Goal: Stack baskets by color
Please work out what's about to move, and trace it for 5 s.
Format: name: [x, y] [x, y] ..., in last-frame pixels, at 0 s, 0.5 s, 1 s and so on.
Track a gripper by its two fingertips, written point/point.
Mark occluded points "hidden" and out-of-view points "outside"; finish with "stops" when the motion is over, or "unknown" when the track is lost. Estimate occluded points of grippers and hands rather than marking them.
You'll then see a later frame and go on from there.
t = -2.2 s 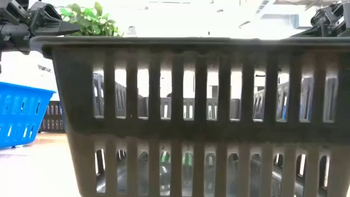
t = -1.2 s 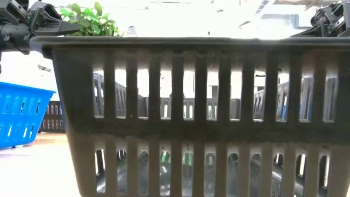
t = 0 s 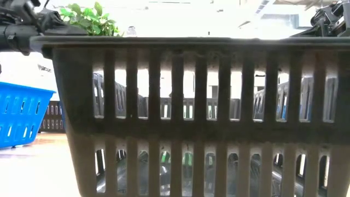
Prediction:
blue plastic basket: [287, 114] [287, 114] [287, 114] [287, 114] [287, 114] [287, 114] [287, 114] [287, 114] [287, 114] [248, 97] hidden
left gripper: [87, 31]/[86, 35] [94, 37]/[90, 46] [92, 35]/[90, 57] [91, 24]/[93, 49] [90, 12]/[96, 41] [96, 3]/[102, 30] [104, 5]/[104, 26] [103, 12]/[100, 34] [102, 14]/[99, 36] [102, 16]/[99, 37] [103, 17]/[98, 38]
right gripper: [288, 37]/[288, 39] [288, 38]/[288, 40] [279, 24]/[281, 26] [276, 16]/[276, 23] [273, 8]/[272, 21] [270, 36]/[279, 42] [284, 68]/[299, 69] [295, 90]/[310, 90] [293, 97]/[301, 97] [242, 81]/[246, 83] [176, 65]/[179, 67]

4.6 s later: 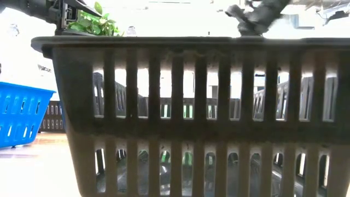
blue plastic basket: [238, 93] hidden hidden [119, 95] [115, 102] [108, 111] stops
left gripper: [102, 16]/[98, 37] [103, 18]/[98, 38] [103, 18]/[98, 38] [103, 18]/[98, 38] [103, 18]/[98, 38] [103, 18]/[98, 39] [103, 18]/[98, 39] [103, 30]/[96, 49] [104, 49]/[92, 64] [105, 67]/[88, 79] [104, 85]/[86, 92]
right gripper: [230, 78]/[233, 79] [163, 62]/[165, 64] [153, 77]/[155, 79] [143, 91]/[145, 93] [142, 92]/[145, 95] [137, 85]/[152, 99] [153, 84]/[168, 96] [160, 80]/[174, 90] [161, 72]/[175, 80] [162, 64]/[175, 71] [153, 78]/[164, 85]

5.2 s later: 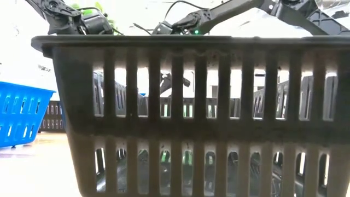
left gripper: [104, 92]/[85, 97] [105, 99]/[87, 102] [108, 100]/[97, 103] [121, 86]/[112, 92] [125, 71]/[113, 82] [128, 68]/[116, 81] [132, 86]/[121, 94] [126, 112]/[117, 114] [133, 93]/[125, 96] [128, 95]/[121, 96] [125, 96]/[118, 97]
right gripper: [150, 88]/[159, 95] [143, 96]/[154, 99] [145, 95]/[155, 99] [150, 94]/[160, 97] [143, 92]/[151, 93] [154, 71]/[161, 72] [192, 21]/[197, 26] [205, 3]/[207, 4] [199, 1]/[204, 6] [200, 10]/[205, 14] [209, 35]/[215, 36]

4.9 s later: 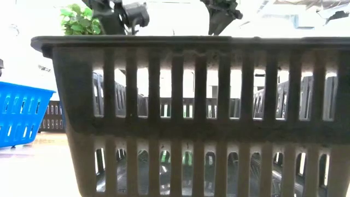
left gripper: [126, 92]/[119, 94] [120, 111]/[114, 112] [117, 114]/[111, 115] [117, 108]/[110, 109] [106, 90]/[98, 92] [99, 88]/[90, 90] [103, 105]/[95, 106] [117, 106]/[109, 108] [131, 91]/[122, 94] [141, 90]/[131, 93] [144, 103]/[133, 106]
right gripper: [209, 35]/[215, 36] [208, 34]/[214, 36] [207, 34]/[213, 36] [205, 32]/[211, 34] [205, 31]/[210, 34] [204, 31]/[209, 34] [204, 31]/[209, 34] [205, 34]/[210, 37] [211, 52]/[216, 54] [214, 62]/[219, 65] [215, 63]/[220, 65]

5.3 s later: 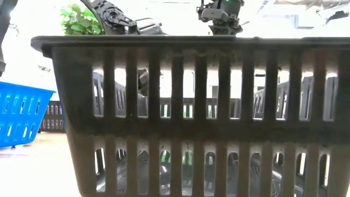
light green plastic basket: [187, 116] [187, 116] [187, 116] [187, 116] [193, 116] [199, 116] [201, 116] [202, 115] [209, 106] [223, 85] [246, 91]
left gripper: [145, 107]/[134, 109] [110, 89]/[101, 91] [75, 74]/[66, 76] [66, 99]/[55, 100] [86, 113]/[77, 116] [101, 111]/[94, 115] [105, 111]/[98, 114] stops
right gripper: [215, 64]/[220, 66] [212, 62]/[217, 64] [206, 59]/[211, 62] [200, 58]/[205, 60] [211, 67]/[220, 67] [224, 85]/[237, 85] [230, 102]/[243, 102] [230, 108]/[239, 109] [234, 99]/[238, 100] [243, 74]/[247, 76] [266, 83]/[269, 84]

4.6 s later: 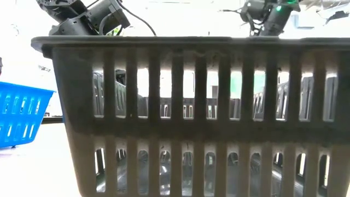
light green plastic basket: [232, 81] [249, 93] hidden hidden hidden hidden hidden hidden hidden hidden hidden
right gripper: [256, 69]/[260, 71] [268, 86]/[272, 88] [268, 101]/[272, 102] [267, 101]/[274, 102] [265, 102]/[275, 103] [263, 107]/[274, 108] [262, 112]/[273, 113] [260, 106]/[271, 107] [260, 105]/[270, 106] [261, 107]/[270, 108] [256, 119]/[265, 120]

